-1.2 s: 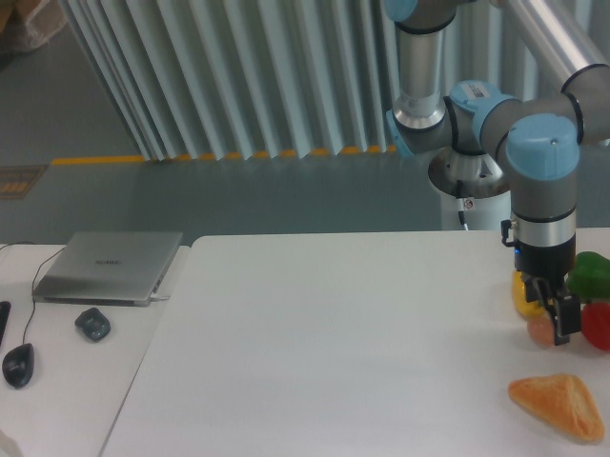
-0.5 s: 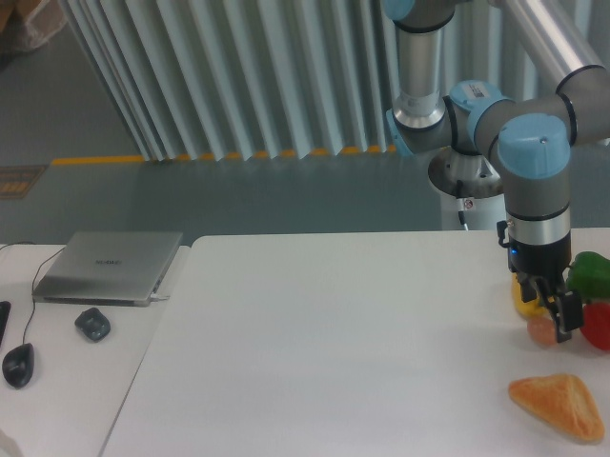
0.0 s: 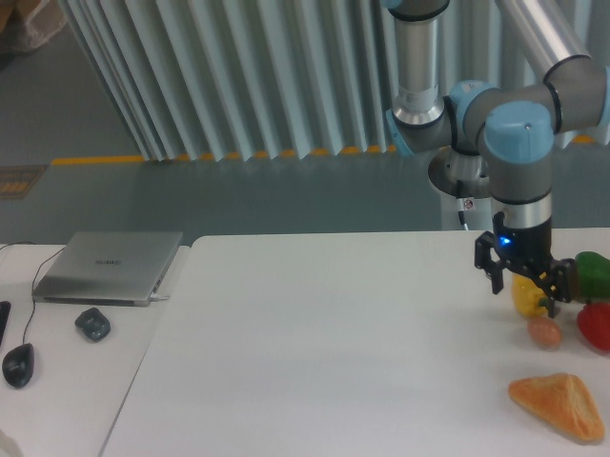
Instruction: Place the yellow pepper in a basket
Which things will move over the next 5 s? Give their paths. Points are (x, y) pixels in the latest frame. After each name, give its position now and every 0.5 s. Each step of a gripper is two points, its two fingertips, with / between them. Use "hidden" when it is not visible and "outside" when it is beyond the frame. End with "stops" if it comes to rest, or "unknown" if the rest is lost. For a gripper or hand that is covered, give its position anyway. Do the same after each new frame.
gripper: (549, 310)/(496, 291) (539, 285)/(483, 276) (546, 266)/(491, 267) (558, 262)/(505, 266) (567, 273)/(516, 280) (568, 277)/(518, 285) (561, 282)/(511, 290) (566, 281)/(516, 290) (556, 289)/(530, 294) (547, 282)/(519, 285) outside

